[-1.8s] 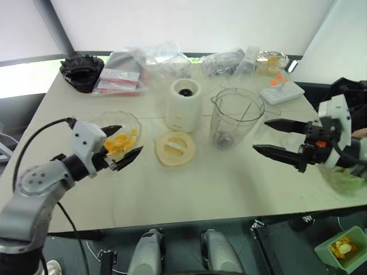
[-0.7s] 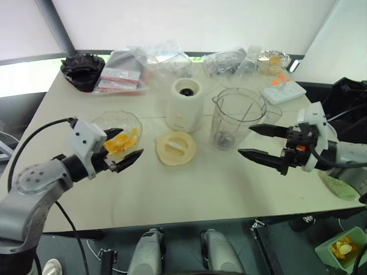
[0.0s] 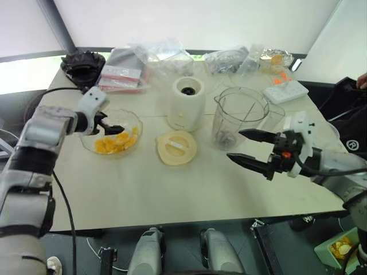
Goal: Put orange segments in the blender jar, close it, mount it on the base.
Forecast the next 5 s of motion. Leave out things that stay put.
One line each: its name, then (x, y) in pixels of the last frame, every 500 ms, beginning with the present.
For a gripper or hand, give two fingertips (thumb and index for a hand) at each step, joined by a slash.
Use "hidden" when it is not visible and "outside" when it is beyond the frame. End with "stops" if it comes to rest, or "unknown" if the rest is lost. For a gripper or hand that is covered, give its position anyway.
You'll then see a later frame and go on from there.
orange segments: (121, 139) (121, 139) (121, 139) (121, 139) (121, 139) (121, 139) (121, 138) (110, 119) (158, 61) (218, 65) (243, 90)
left gripper: (124, 129)/(107, 116) (129, 144)/(114, 128) (128, 144)/(115, 129) (127, 143)/(115, 129) (130, 143)/(119, 130) (124, 147)/(126, 137) (122, 148)/(125, 137) (112, 129)/(115, 121) (166, 67)/(164, 63) (225, 70)/(222, 66) (249, 94)/(245, 91)
right gripper: (227, 155)/(239, 132) (227, 160)/(241, 138) (226, 158)/(240, 134) (226, 157)/(240, 133) (226, 156)/(241, 133) (227, 155)/(242, 133) (227, 155)/(242, 132) (224, 157)/(238, 135) (227, 160)/(243, 138) (236, 166)/(258, 148) (244, 171)/(271, 156)
human hand: (358, 84)/(361, 89) (345, 83)/(350, 89) (349, 91)/(353, 99) (362, 94)/(364, 99) (360, 96)/(360, 102) outside outside outside outside outside outside

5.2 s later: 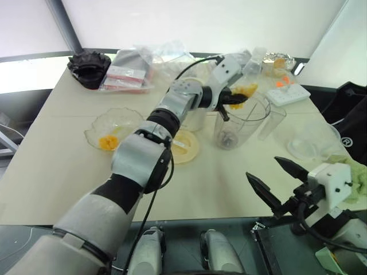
orange segments: (242, 95) (227, 132) (224, 139) stops
left gripper: (248, 99)/(244, 96) (253, 106)/(242, 89) (239, 70)/(223, 51) (183, 119)/(173, 101) (190, 170)/(183, 147) (196, 167)/(187, 144) (195, 165)/(186, 142) (194, 164)/(184, 141) stops
right gripper: (246, 172)/(274, 157) (245, 171)/(273, 156) (252, 167)/(282, 153) (296, 156)/(330, 149) (332, 150)/(366, 151) (330, 151)/(349, 148) (328, 148)/(344, 144) (323, 147)/(339, 142) (326, 145)/(339, 139) (331, 142)/(339, 135) (333, 138)/(339, 133)

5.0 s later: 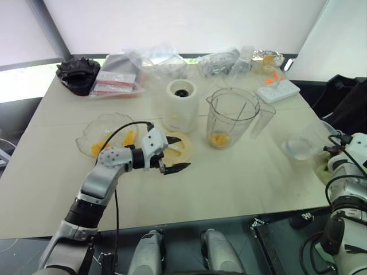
translucent measuring cup: (311, 140) (306, 137) (308, 137) (305, 131) (308, 111) (311, 86) (298, 73) (284, 73) (276, 72) (276, 73) (277, 76)
left gripper: (191, 163)/(182, 140) (190, 163)/(181, 140) (190, 164)/(181, 140) (191, 163)/(182, 139) (191, 152)/(180, 129) (191, 136)/(178, 115) (193, 128)/(178, 108) (193, 128)/(178, 108) (196, 131)/(181, 111) stops
right gripper: (333, 138)/(339, 133) (331, 136)/(337, 131) (331, 135)/(337, 131) (328, 129)/(334, 126) (334, 105)/(341, 103) (343, 71)/(349, 68) (330, 48)/(336, 45) (315, 44)/(322, 41) (308, 42)/(314, 39) (304, 42)/(310, 38) (301, 48)/(306, 43)

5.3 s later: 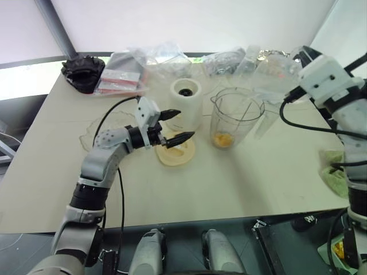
translucent measuring cup: (278, 78) (297, 81) (326, 80) (316, 101) (306, 121) (303, 132) (305, 135) (307, 136) (310, 137) stops
left gripper: (195, 132)/(181, 112) (195, 133)/(181, 112) (194, 133)/(181, 112) (192, 136)/(178, 114) (189, 138)/(175, 116) (190, 139)/(176, 117) (190, 142)/(179, 120) (183, 143)/(177, 121) (176, 144)/(174, 122) (173, 147)/(176, 127) (177, 150)/(181, 132)
right gripper: (299, 52)/(304, 46) (324, 59)/(330, 55) (361, 64)/(366, 61) (347, 90)/(353, 87) (333, 117)/(339, 112) (323, 136)/(333, 131) (312, 142)/(330, 137) (297, 142)/(315, 137) (283, 143)/(301, 137) stops

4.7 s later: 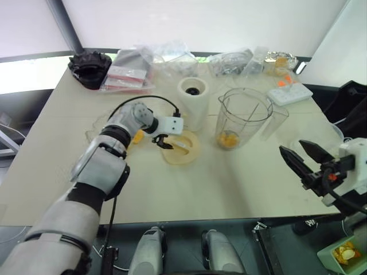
orange segments: (224, 139) (224, 139) (224, 139) (224, 139) (224, 139) (224, 139) (224, 139) (224, 139) (211, 152) (198, 166) (198, 166)
clear blender jar: (239, 117) (239, 117) (239, 117) (239, 117) (239, 117) (239, 117) (240, 117) (240, 117) (224, 128) (207, 140) (207, 140)
cream blender lid: (176, 148) (176, 148) (180, 148) (180, 150) (182, 143) (180, 133) (175, 125) (169, 109) (173, 89) (192, 90) (210, 105)
left gripper: (173, 148)/(178, 128) (179, 151)/(183, 135) (182, 148)/(184, 141) (183, 150)/(184, 144) (185, 144)/(184, 136) (181, 134)/(180, 126) (176, 125)/(174, 117) (169, 111)/(166, 102) (174, 91)/(172, 81) (193, 91)/(190, 80) (212, 106)/(211, 96)
right gripper: (279, 146)/(299, 140) (282, 142)/(302, 135) (284, 142)/(305, 135) (287, 137)/(307, 131) (280, 136)/(309, 135) (274, 131)/(298, 131) (269, 124)/(285, 124) (264, 119)/(274, 117) (249, 127)/(259, 126) (232, 136)/(243, 134) (233, 137)/(244, 135)

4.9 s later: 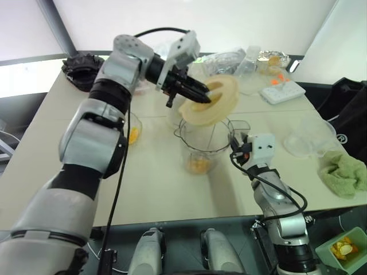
orange segments: (198, 166) (198, 166) (198, 166) (198, 166) (198, 166) (198, 166) (198, 165) (195, 167) (212, 133) (203, 62) (186, 71)
clear blender jar: (207, 140) (208, 141) (209, 142) (210, 142) (212, 142) (212, 142) (211, 142) (205, 142) (227, 103) (215, 28) (193, 39)
cream blender lid: (210, 100) (213, 125) (209, 131) (211, 132) (214, 131) (214, 130) (211, 130) (204, 129) (228, 84) (219, 14) (195, 11)
left gripper: (211, 101)/(209, 91) (216, 126)/(217, 116) (212, 133)/(215, 124) (214, 134)/(216, 125) (218, 130)/(218, 122) (221, 131)/(218, 118) (223, 132)/(216, 113) (236, 85)/(222, 70) (187, 112)/(173, 98) (172, 137)/(158, 125) (166, 142)/(150, 131)
right gripper: (232, 136)/(243, 134) (235, 139)/(245, 136) (235, 141)/(244, 138) (236, 142)/(246, 139) (238, 143)/(248, 141) (237, 142)/(248, 140) (236, 140)/(247, 139) (230, 140)/(241, 138) (257, 100)/(269, 97) (249, 18)/(261, 17) (226, 26)/(235, 23)

